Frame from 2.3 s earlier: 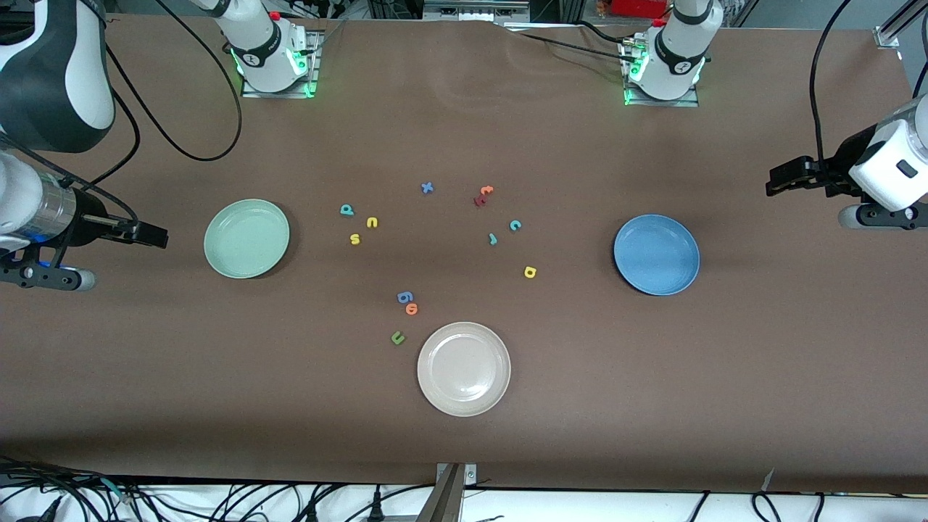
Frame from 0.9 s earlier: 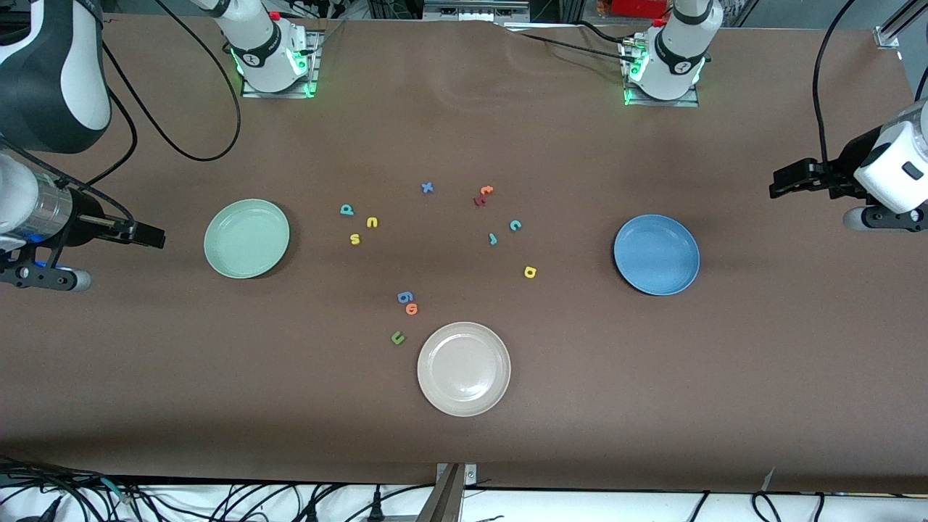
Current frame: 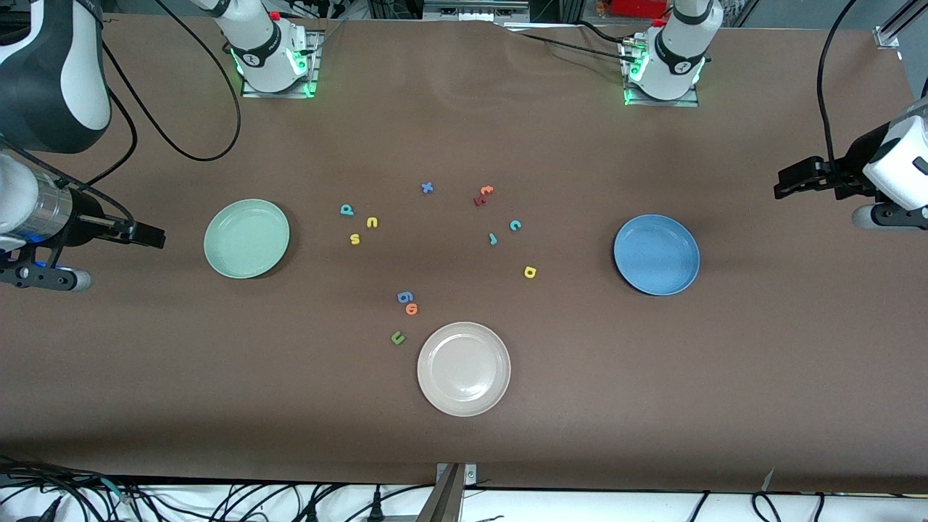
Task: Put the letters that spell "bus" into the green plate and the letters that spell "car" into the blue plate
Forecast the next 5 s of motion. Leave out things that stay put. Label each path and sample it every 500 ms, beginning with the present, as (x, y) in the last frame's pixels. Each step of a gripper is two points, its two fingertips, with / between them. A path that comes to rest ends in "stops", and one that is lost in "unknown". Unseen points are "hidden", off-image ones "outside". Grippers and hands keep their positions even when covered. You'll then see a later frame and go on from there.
robot's left gripper: (777, 193)/(833, 194) (773, 194)/(829, 196) (769, 195)/(825, 197) (768, 195)/(824, 197) (768, 195)/(824, 197) (768, 195)/(824, 197) (768, 195)/(824, 197) (768, 195)/(824, 197) (768, 195)/(824, 197) (768, 195)/(824, 197) (757, 200)/(812, 203)
robot's right gripper: (107, 233)/(161, 242) (107, 233)/(161, 242) (107, 234)/(161, 243) (107, 234)/(161, 243) (107, 234)/(161, 243) (107, 234)/(161, 243) (107, 234)/(161, 243) (108, 234)/(162, 243) (111, 233)/(164, 242) (127, 229)/(181, 236) (177, 221)/(229, 231)

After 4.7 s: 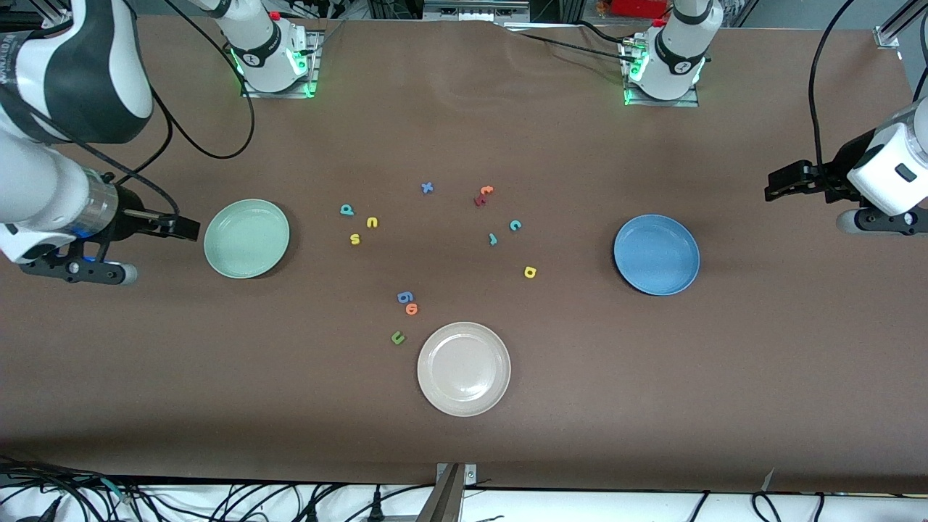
robot's left gripper: (767, 195)/(823, 197) (721, 209)/(774, 214) (642, 237)/(688, 249) (559, 249)/(601, 262) (524, 256)/(562, 266) (509, 248)/(546, 256) (511, 255)/(547, 262) (512, 261)/(544, 268) (518, 270)/(545, 276) (517, 269)/(542, 274) (525, 273)/(538, 276)
robot's right gripper: (142, 227)/(196, 235) (210, 213)/(261, 224) (266, 206)/(311, 216) (299, 201)/(339, 209) (310, 201)/(346, 208) (327, 207)/(361, 211) (337, 206)/(361, 209) (341, 208)/(361, 210) stops

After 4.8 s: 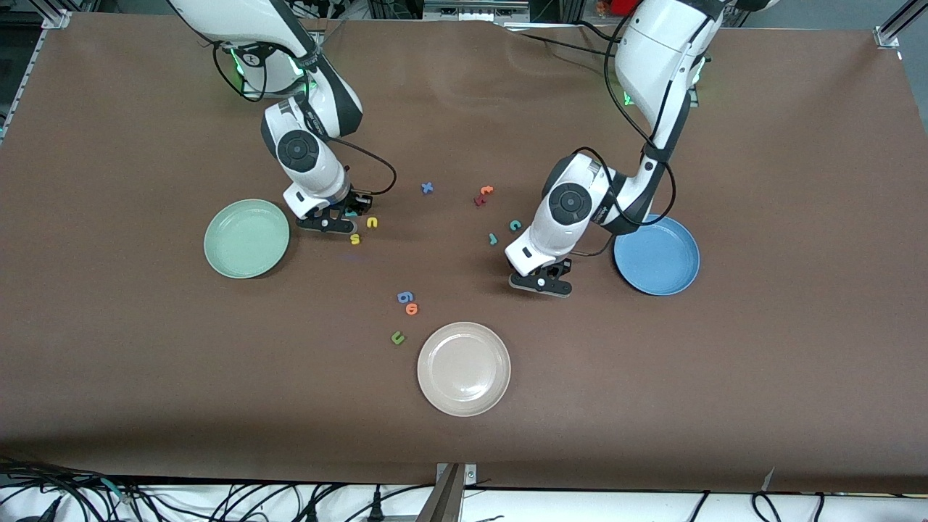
teal letter b: (347, 210) (342, 207) hidden hidden hidden hidden hidden hidden hidden (232, 242) (232, 242)
robot's left gripper: (520, 271)/(539, 275) (526, 274)/(537, 276) (539, 278)/(550, 281) (601, 257)/(612, 261) (648, 251)/(660, 255) (645, 244)/(667, 252) (559, 217)/(597, 222) (504, 209)/(540, 207) (492, 219)/(526, 215) (498, 223)/(529, 221) (501, 223)/(528, 221)
robot's right gripper: (346, 210)/(359, 212) (339, 205)/(353, 206) (276, 210)/(292, 212) (211, 228)/(227, 228) (218, 237)/(234, 237) (220, 236)/(236, 236) (208, 236)/(244, 237) (207, 236)/(246, 237) (267, 232)/(306, 240) (331, 233)/(367, 241) (337, 232)/(371, 238)

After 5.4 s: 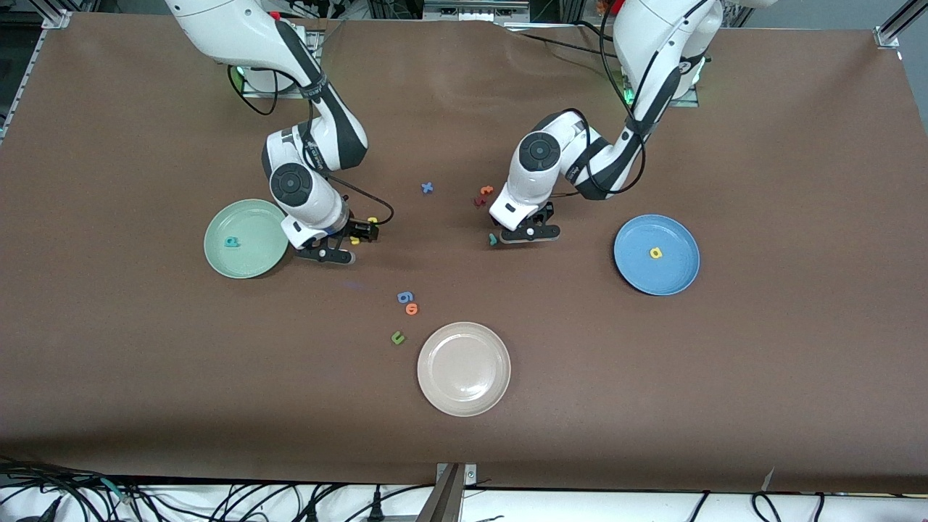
yellow letter s: (355, 239) (355, 239) (355, 239) (351, 237) (302, 231) hidden hidden hidden hidden (251, 229) (251, 229)
robot's left gripper: (505, 225)/(527, 224) (505, 225)/(523, 223) (507, 224)/(520, 223) (508, 224)/(519, 223) (538, 234)/(549, 234) (600, 245)/(612, 248) (647, 248)/(659, 252) (631, 242)/(665, 253) (545, 223)/(583, 227) (490, 227)/(526, 223) (476, 234)/(511, 228)
robot's right gripper: (338, 233)/(369, 238) (338, 235)/(368, 237) (346, 236)/(362, 238) (350, 235)/(358, 236) (300, 228)/(309, 229) (242, 221)/(251, 222) (243, 222)/(252, 223) (233, 222)/(261, 226) (253, 217)/(289, 224) (320, 208)/(356, 212) (351, 215)/(384, 216)

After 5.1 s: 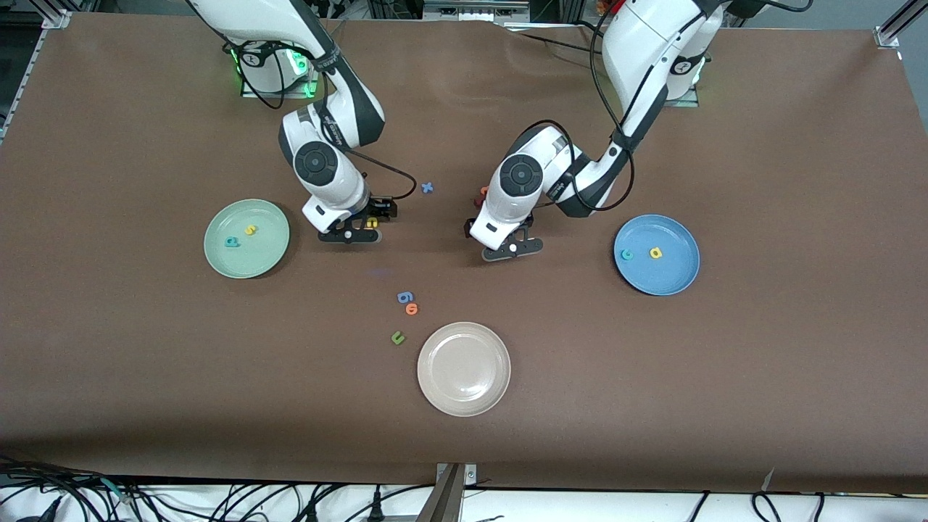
yellow letter u: (373, 222) (373, 222) (373, 222) (373, 222) (369, 223) (347, 228) (303, 230) (263, 232) (265, 237) stops
robot's left gripper: (476, 234)/(510, 228) (477, 232)/(506, 227) (478, 234)/(502, 230) (483, 233)/(496, 231) (487, 234)/(493, 233) (488, 234)/(492, 233) (491, 237)/(495, 236) (528, 248)/(532, 248) (588, 255)/(592, 256) (642, 255)/(647, 256) (641, 254)/(657, 260)
robot's right gripper: (354, 216)/(387, 216) (356, 216)/(386, 216) (359, 220)/(388, 220) (366, 221)/(381, 221) (369, 222)/(378, 222) (342, 225)/(353, 226) (286, 224)/(297, 226) (259, 227)/(269, 228) (261, 231)/(271, 233) (246, 232)/(278, 236) (201, 224)/(245, 231)

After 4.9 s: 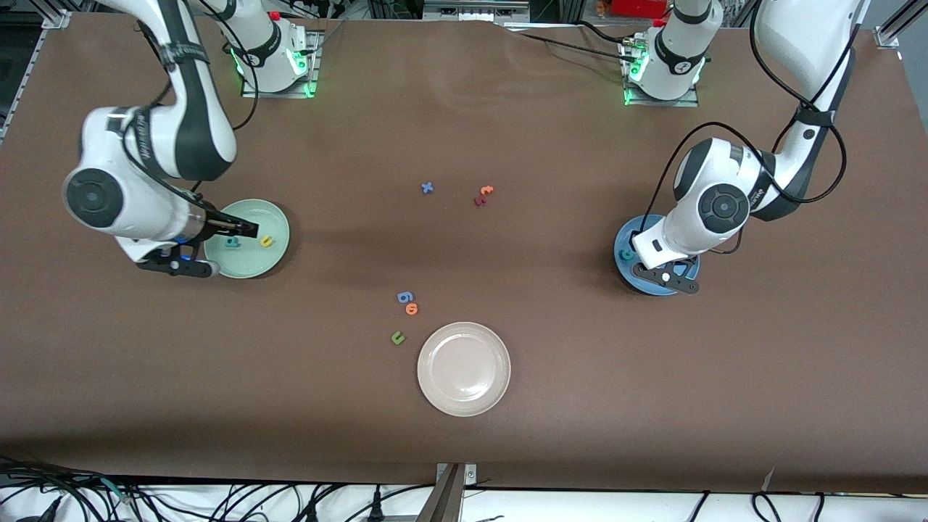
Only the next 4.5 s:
robot's left gripper: (642, 254)/(655, 259) (645, 258)/(685, 269) (694, 258)/(740, 266) (728, 243)/(777, 248) (760, 214)/(813, 215) (769, 193)/(826, 195) (779, 195)/(837, 196) stops
robot's right gripper: (208, 225)/(251, 231) (162, 219)/(211, 228) (141, 208)/(194, 217) (142, 210)/(195, 218) (137, 215)/(186, 223) (119, 209)/(171, 216) (127, 209)/(178, 215) (123, 210)/(174, 217) (75, 205)/(126, 216) (45, 197)/(95, 213)

